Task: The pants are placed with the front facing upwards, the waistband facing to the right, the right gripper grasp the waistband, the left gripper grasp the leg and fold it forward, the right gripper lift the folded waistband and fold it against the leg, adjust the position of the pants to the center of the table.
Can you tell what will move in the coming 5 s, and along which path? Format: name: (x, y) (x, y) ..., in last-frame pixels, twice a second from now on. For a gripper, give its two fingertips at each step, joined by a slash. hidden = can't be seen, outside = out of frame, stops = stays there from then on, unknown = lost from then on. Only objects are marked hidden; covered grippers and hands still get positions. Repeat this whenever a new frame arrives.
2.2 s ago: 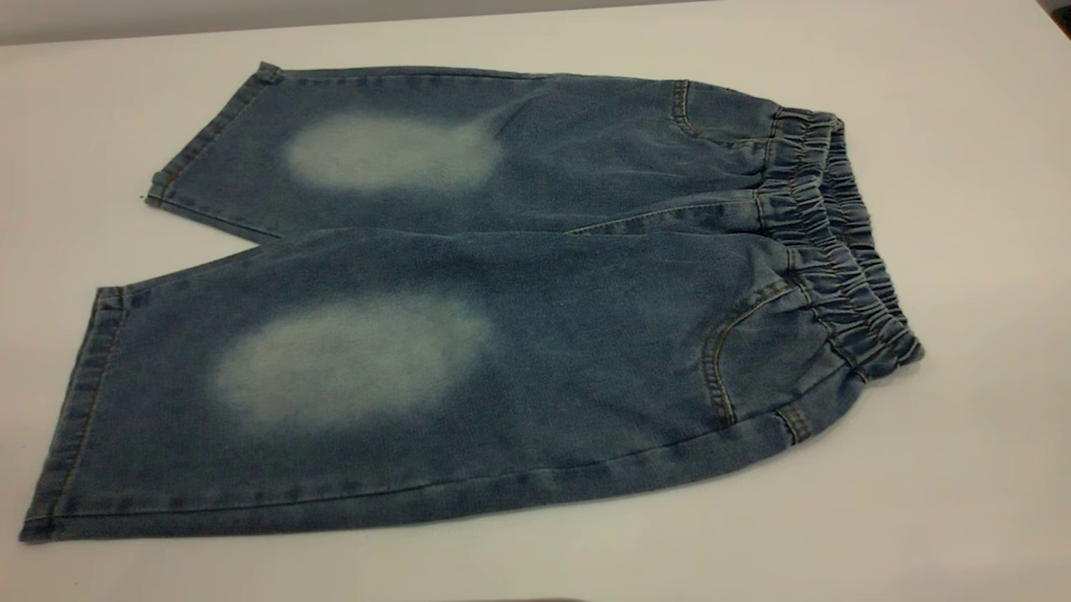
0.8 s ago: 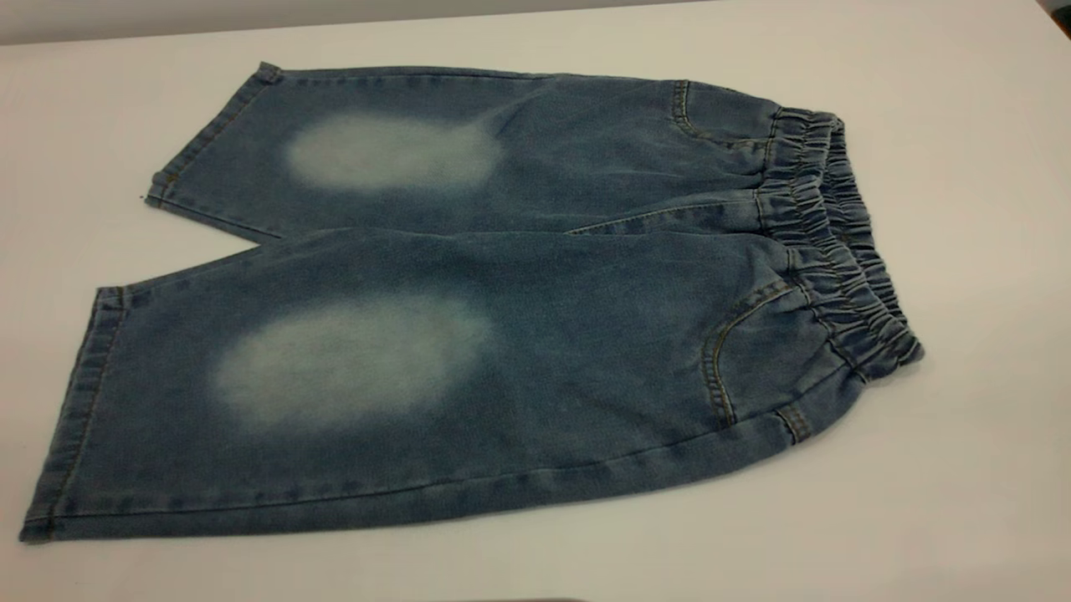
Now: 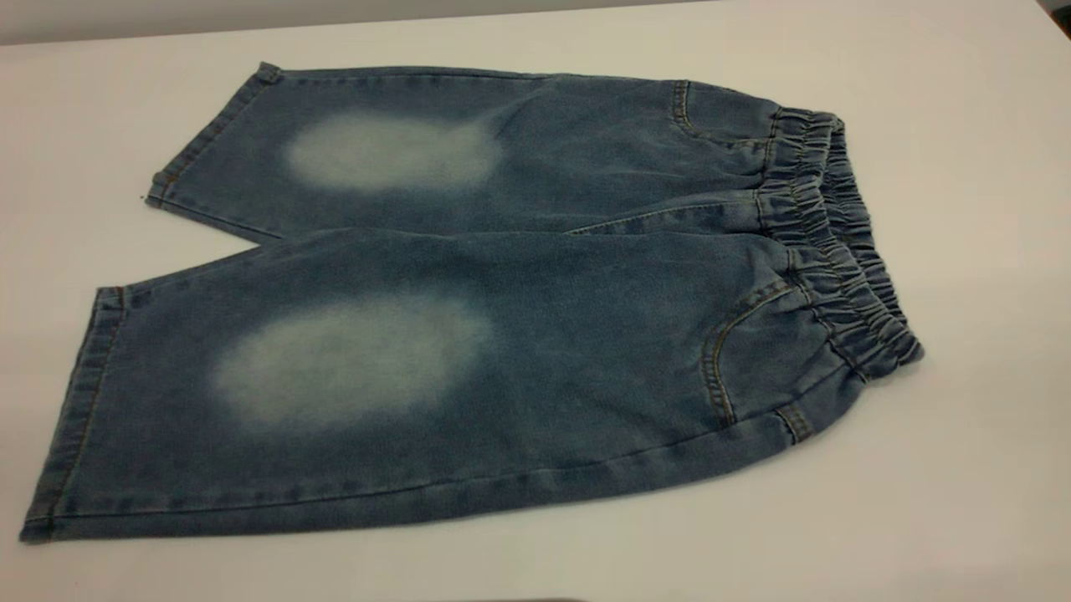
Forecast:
robot's left gripper: outside outside outside (104, 242)/(161, 260) (188, 191)/(242, 212) (187, 197)/(241, 217) (186, 204)/(239, 224) (163, 209)/(213, 238) (39, 354)/(65, 418) (41, 415)/(59, 487) (79, 476)/(93, 543)
robot's right gripper: outside outside outside (940, 302)/(1015, 333) (893, 326)/(954, 363) (858, 334)/(911, 372) (811, 312)/(854, 354) (833, 329)/(842, 337) stops

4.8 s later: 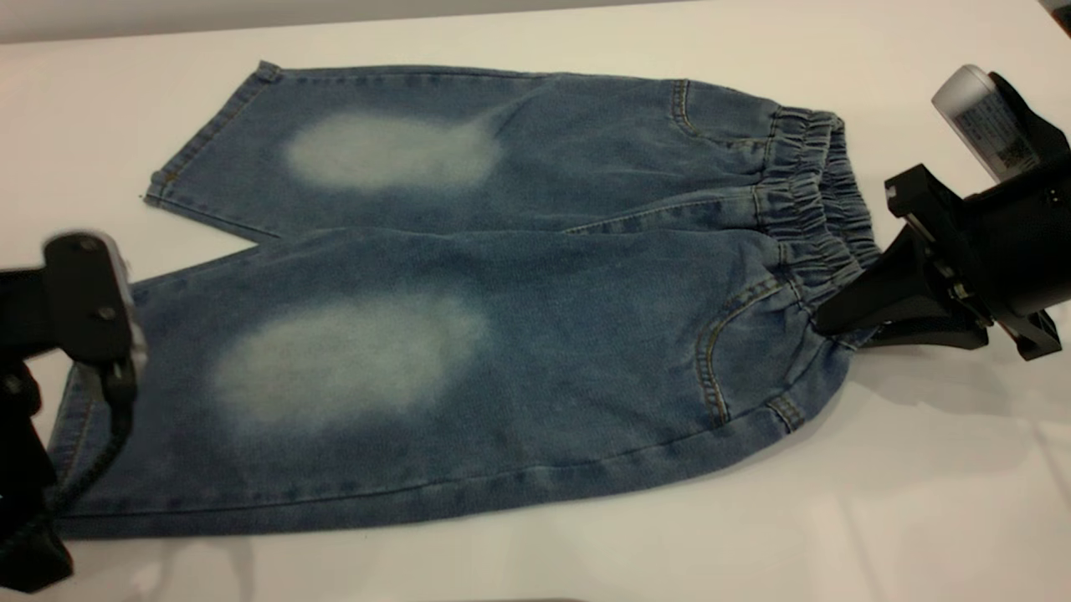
blue denim pants: (469, 294) (469, 294) (469, 294) (469, 294) (469, 294) (465, 297) (474, 296) (479, 233) (528, 201) (555, 196) (556, 195)
robot's left gripper: (53, 467)/(66, 536) (87, 479)/(95, 549) (63, 452)/(78, 517) (77, 473)/(91, 535) (93, 481)/(95, 490) (34, 393)/(39, 401) outside outside (201, 31)/(208, 37) (284, 42)/(290, 47) (294, 37)/(317, 55)
robot's right gripper: (833, 329)/(837, 332) (832, 328)/(837, 332) (832, 329)/(837, 333) (832, 328)/(837, 333) (831, 328)/(837, 333) (831, 354)/(837, 360) (878, 367)/(884, 375) (845, 216)/(849, 228) (888, 156)/(891, 168) (927, 144)/(930, 156) (871, 150)/(877, 174)

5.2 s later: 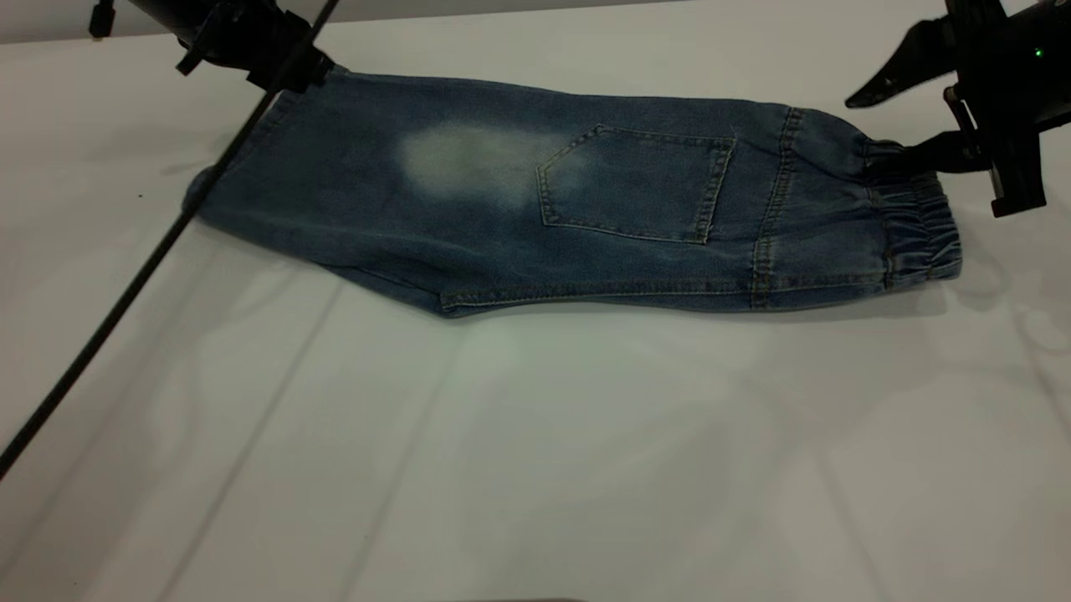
blue denim pants: (554, 194) (554, 194) (554, 194) (553, 193) (533, 171) (524, 159) (539, 176) (547, 177) (557, 176) (564, 180) (543, 184)
robot's left gripper: (294, 34)/(327, 51) outside/(302, 7) outside/(298, 6) (267, 1)/(305, 15) (406, 64)/(442, 83) (615, 182)/(649, 206) (560, 144)/(596, 169) (383, 149)/(419, 170) (446, 181)/(479, 204) outside outside
robot's right gripper: (862, 121)/(873, 164) (800, 137)/(836, 207) (864, 260)/(922, 317) (871, 214)/(908, 255) (857, 86)/(862, 92) outside outside outside outside outside outside

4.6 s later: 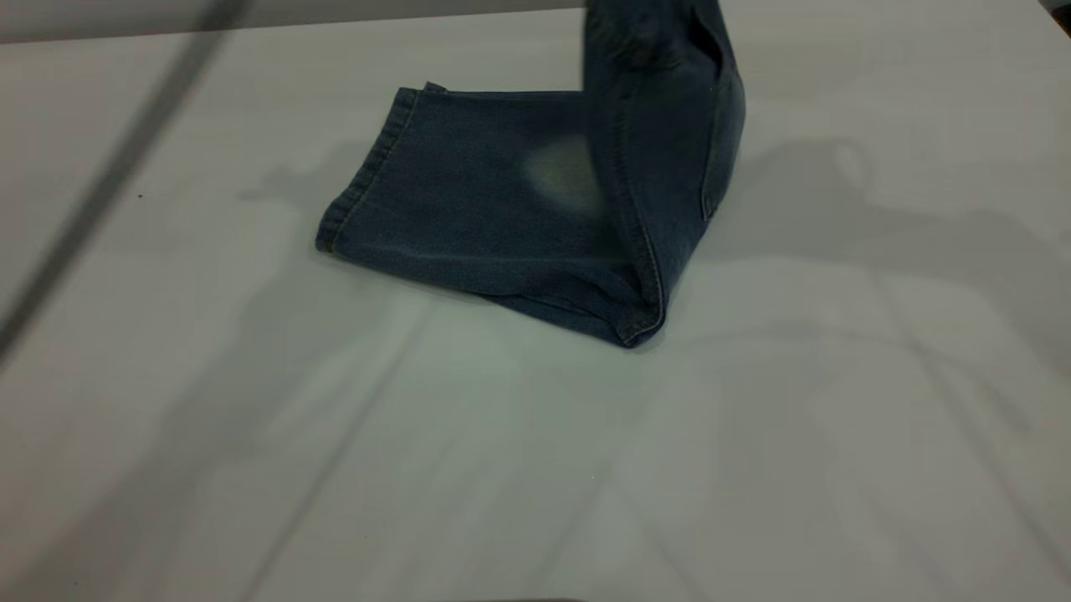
blue denim pants: (559, 181) (537, 185) (522, 192) (511, 195) (509, 196) (509, 196) (508, 199) (510, 219) (508, 228) stops
robot's right gripper: outside outside/(490, 1) (410, 86)/(442, 92) (314, 91)/(387, 100) (402, 101)/(476, 109) (405, 176)/(454, 210) (414, 229)/(467, 254) (429, 295)/(493, 290) (410, 270)/(475, 252) outside outside

